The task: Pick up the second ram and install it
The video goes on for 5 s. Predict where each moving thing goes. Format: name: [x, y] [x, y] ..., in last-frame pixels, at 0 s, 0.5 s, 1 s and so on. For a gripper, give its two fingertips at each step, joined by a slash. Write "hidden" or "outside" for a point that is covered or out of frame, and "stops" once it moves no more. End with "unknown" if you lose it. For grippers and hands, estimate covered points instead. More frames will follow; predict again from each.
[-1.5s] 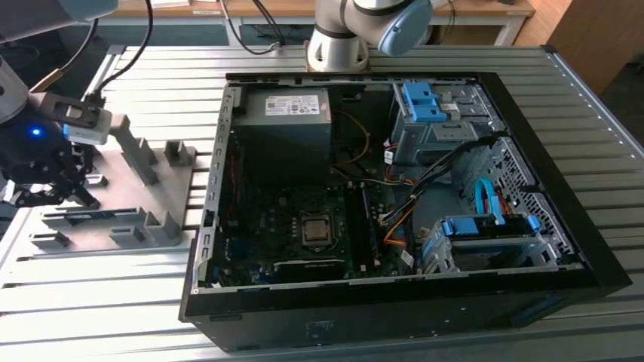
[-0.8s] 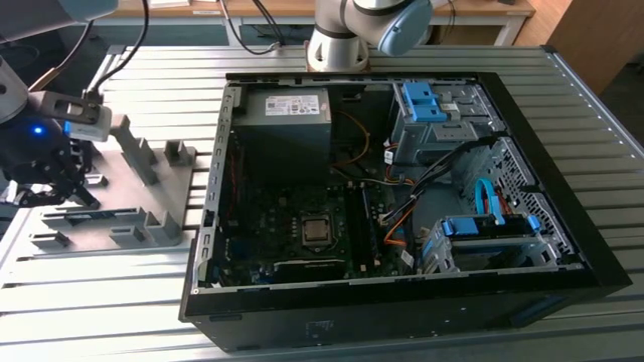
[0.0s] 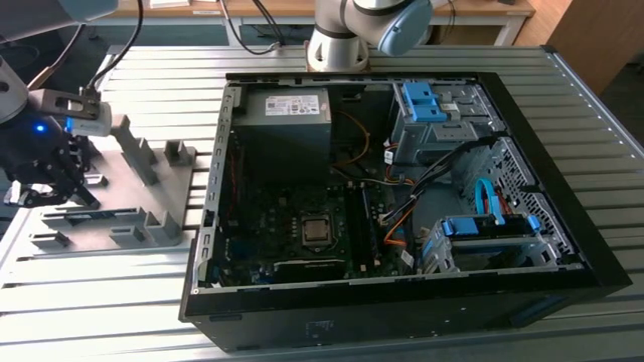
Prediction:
black two-finger gripper: [95, 206]/[97, 203] [95, 206]/[97, 203] [95, 206]/[97, 203] [95, 206]/[97, 203] [95, 206]/[97, 203] [95, 206]/[97, 203] [95, 206]/[97, 203] [92, 208]/[96, 199] [89, 211]/[96, 192] stops

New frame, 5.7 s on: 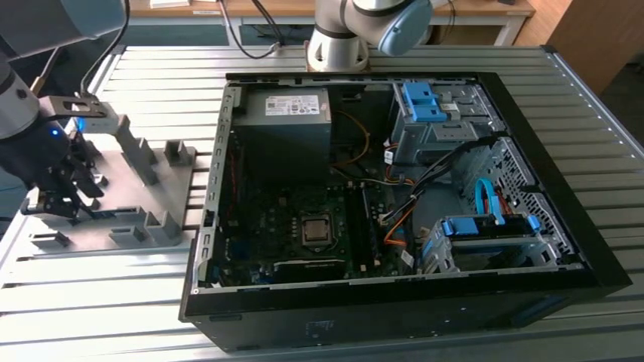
black two-finger gripper: [95, 218]/[102, 195] [97, 220]/[103, 197] [98, 222]/[105, 199] [100, 223]/[107, 201] [102, 225]/[108, 203] [104, 223]/[109, 206] [106, 221]/[110, 209] stops

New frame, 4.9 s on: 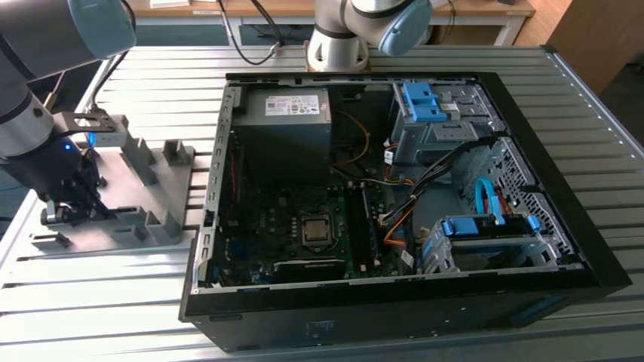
RAM stick: [93, 216] [91, 215] [88, 213] [87, 211] [84, 209] [82, 207] [80, 205] [79, 202] [77, 200] [74, 198] [72, 196]
black two-finger gripper: [109, 217]/[111, 213] [107, 216]/[109, 212] [104, 214]/[106, 210] [102, 212]/[104, 208] [99, 210]/[101, 206] [98, 208]/[100, 204] [97, 206]/[99, 202] [94, 203]/[96, 199] [92, 201]/[94, 197] [90, 199]/[92, 195] [88, 197]/[90, 193]

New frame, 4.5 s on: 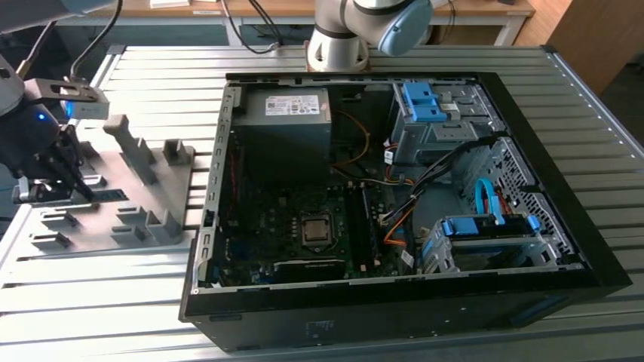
RAM stick: [74, 198] [72, 196] [69, 193] [66, 189] [61, 184] [51, 171] [43, 162] [37, 156] [31, 150] [23, 143] [16, 136]
black two-finger gripper: [90, 199]/[92, 195] [88, 197]/[90, 193] [86, 194]/[88, 190] [82, 190]/[84, 186] [77, 185]/[79, 181] [66, 173]/[68, 169] [58, 164]/[60, 160] [52, 157]/[54, 153] [46, 151]/[48, 147] [38, 144]/[40, 140] [31, 137]/[33, 133]

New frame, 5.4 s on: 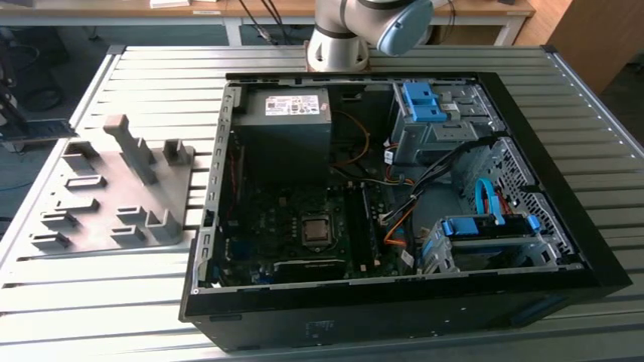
RAM stick: [10, 131] [3, 123] [0, 114] [0, 106] [0, 96] [0, 88] [0, 85] [0, 85] [5, 85] [23, 85] [45, 85]
black two-finger gripper: [26, 132]/[28, 128] [19, 124]/[21, 120] [12, 115]/[14, 111] [5, 106]/[7, 102] outside outside outside [1, 83]/[3, 79] [18, 83]/[20, 79] [40, 83]/[42, 79] [63, 83]/[65, 79]

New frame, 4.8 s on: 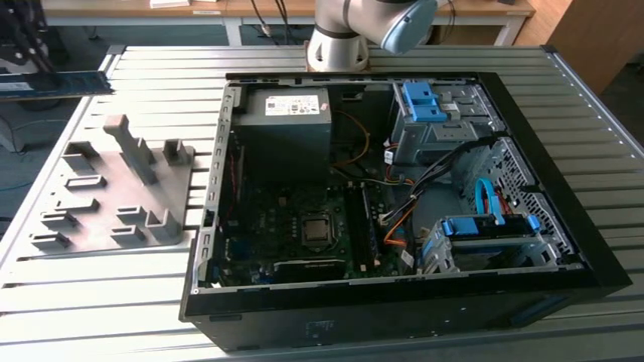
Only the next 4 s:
RAM stick: [35, 85] [59, 85] [82, 85] [104, 85] [128, 85] [152, 86] [174, 86] [197, 86] [220, 86]
black two-finger gripper: [53, 83]/[55, 79] [77, 83]/[79, 79] [101, 83]/[103, 79] [123, 83]/[125, 79] [146, 83]/[148, 79] [168, 84]/[170, 80] [189, 84]/[190, 80] [210, 84]/[211, 80] [231, 84]/[232, 80]

